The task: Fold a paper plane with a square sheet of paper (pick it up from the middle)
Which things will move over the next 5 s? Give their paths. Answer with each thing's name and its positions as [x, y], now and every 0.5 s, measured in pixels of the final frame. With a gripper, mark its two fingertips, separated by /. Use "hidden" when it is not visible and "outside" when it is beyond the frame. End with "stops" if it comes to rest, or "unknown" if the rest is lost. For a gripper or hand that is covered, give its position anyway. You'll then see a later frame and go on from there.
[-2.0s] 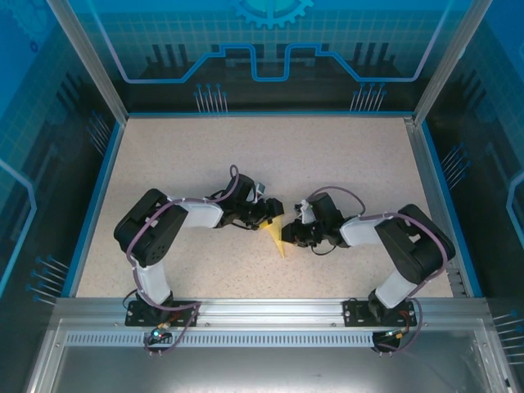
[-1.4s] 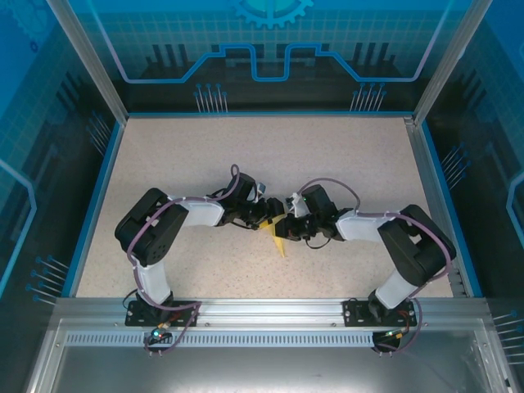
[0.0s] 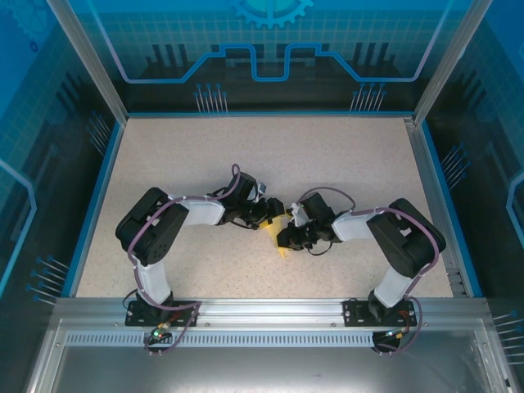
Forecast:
robot's left gripper: [271, 222]/[284, 215] [271, 222]/[284, 215] [271, 222]/[284, 215] [271, 222]/[284, 215] [271, 222]/[284, 215] [271, 222]/[284, 215] [271, 222]/[284, 214] [267, 214]/[281, 207] [262, 215]/[270, 211] stops
robot's right gripper: [276, 246]/[278, 246] [276, 245]/[278, 246] [279, 255]/[280, 255] [285, 261]/[286, 261] [277, 242]/[278, 242] stops

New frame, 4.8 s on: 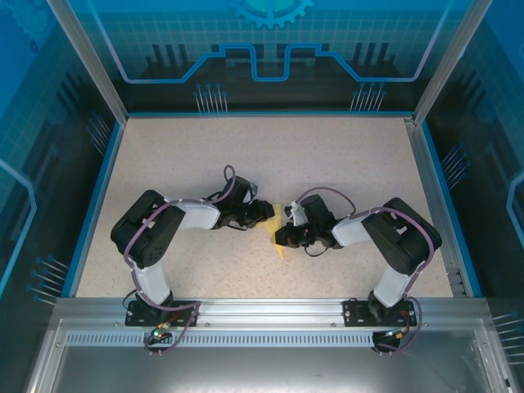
robot's left gripper: [265, 219]/[273, 214] [263, 214]/[273, 209] [262, 210]/[272, 206] [264, 215]/[274, 211] [262, 211]/[271, 207] [256, 204]/[265, 200] [251, 196]/[261, 192] [271, 216]/[278, 214] [269, 226]/[276, 223] stops
robot's right gripper: [274, 242]/[274, 242] [274, 242]/[274, 242] [274, 242]/[274, 242] [274, 243]/[274, 243] [275, 243]/[275, 243] [277, 244]/[277, 244] [276, 244]/[276, 244] [276, 244]/[276, 244] [278, 243]/[278, 243] [279, 248]/[280, 248] [277, 252]/[278, 252]

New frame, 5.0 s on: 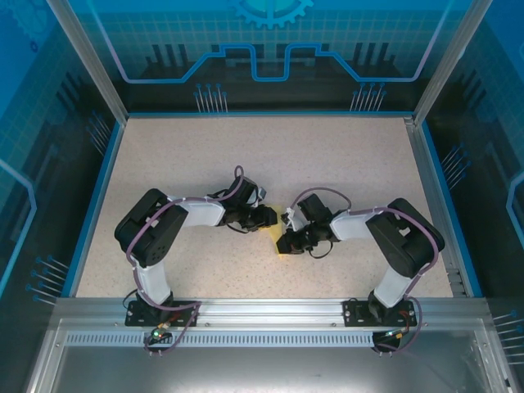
robot's left gripper: [269, 225]/[276, 223] [269, 225]/[276, 223] [269, 225]/[277, 222] [263, 217]/[279, 214] [253, 218]/[273, 215] [244, 222]/[260, 215] [255, 220]/[261, 218] [255, 225]/[255, 225] stops
robot's right gripper: [277, 252]/[278, 252] [282, 258]/[283, 258] [289, 249]/[293, 249] [301, 229]/[321, 230] [299, 226]/[323, 230] [282, 233]/[294, 234] [279, 229]/[291, 230] [272, 229]/[284, 230] [266, 231]/[278, 231] [264, 237]/[274, 235] [266, 240]/[274, 237]

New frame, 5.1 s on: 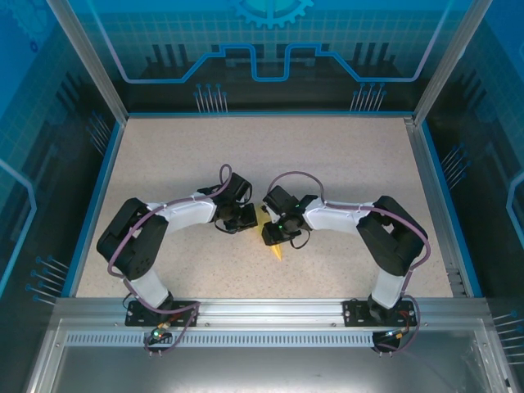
yellow paper plane: [268, 225] [268, 225] [269, 205] stops
robot's left gripper: [252, 226]/[254, 225] [251, 226]/[255, 224] [227, 215]/[240, 210] [218, 219]/[231, 213] [218, 219]/[231, 213] [218, 219]/[231, 213] [216, 217]/[229, 211] [199, 211]/[220, 202] [174, 211]/[203, 202] [165, 213]/[194, 204] [142, 214]/[170, 199]
robot's right gripper: [268, 240]/[275, 238] [272, 238]/[274, 237] [272, 213]/[274, 212] [271, 213]/[274, 213] [270, 216]/[276, 215] [269, 215]/[278, 214] [265, 193]/[284, 191] [316, 181]/[347, 178] [349, 201]/[376, 199] [337, 189]/[362, 185] [336, 186]/[363, 181]

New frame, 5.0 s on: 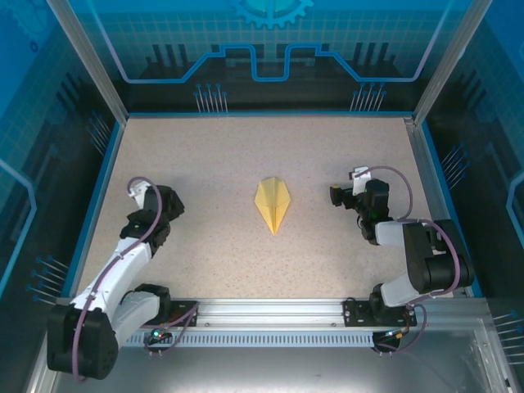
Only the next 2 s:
robot's left gripper: [142, 213]/[169, 199] [145, 205]/[173, 195] [166, 186]/[193, 184] [170, 187]/[197, 186] [170, 187]/[197, 186]

